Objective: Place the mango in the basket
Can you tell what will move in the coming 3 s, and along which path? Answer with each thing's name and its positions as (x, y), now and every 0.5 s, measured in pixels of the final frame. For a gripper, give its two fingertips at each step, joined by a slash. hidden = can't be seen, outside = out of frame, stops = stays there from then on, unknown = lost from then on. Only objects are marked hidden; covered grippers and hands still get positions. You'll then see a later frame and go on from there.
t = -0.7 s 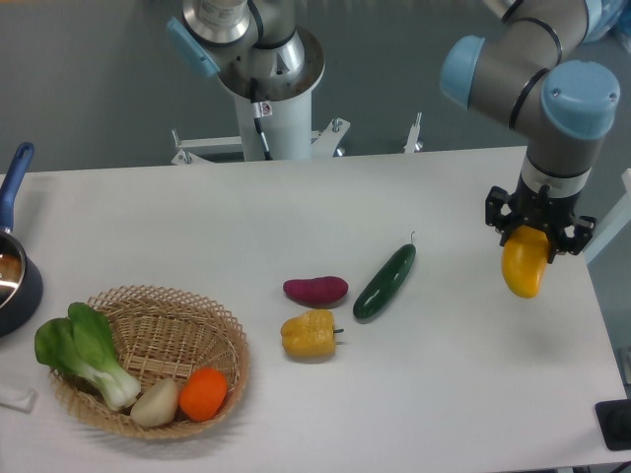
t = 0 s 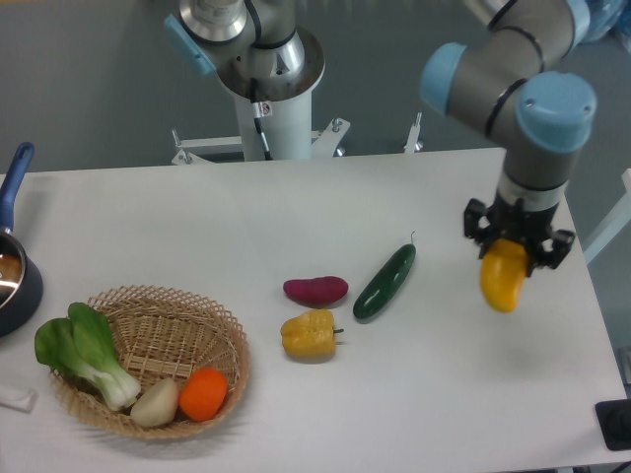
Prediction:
yellow mango: (503, 275) (428, 316) (338, 326) (248, 337) (159, 347) stops
gripper: (519, 260)/(516, 259) (442, 307)/(439, 306) (284, 364)/(281, 363) (168, 349)/(156, 337) (151, 355)/(117, 315) (231, 348)/(188, 316) (409, 314)/(353, 292)

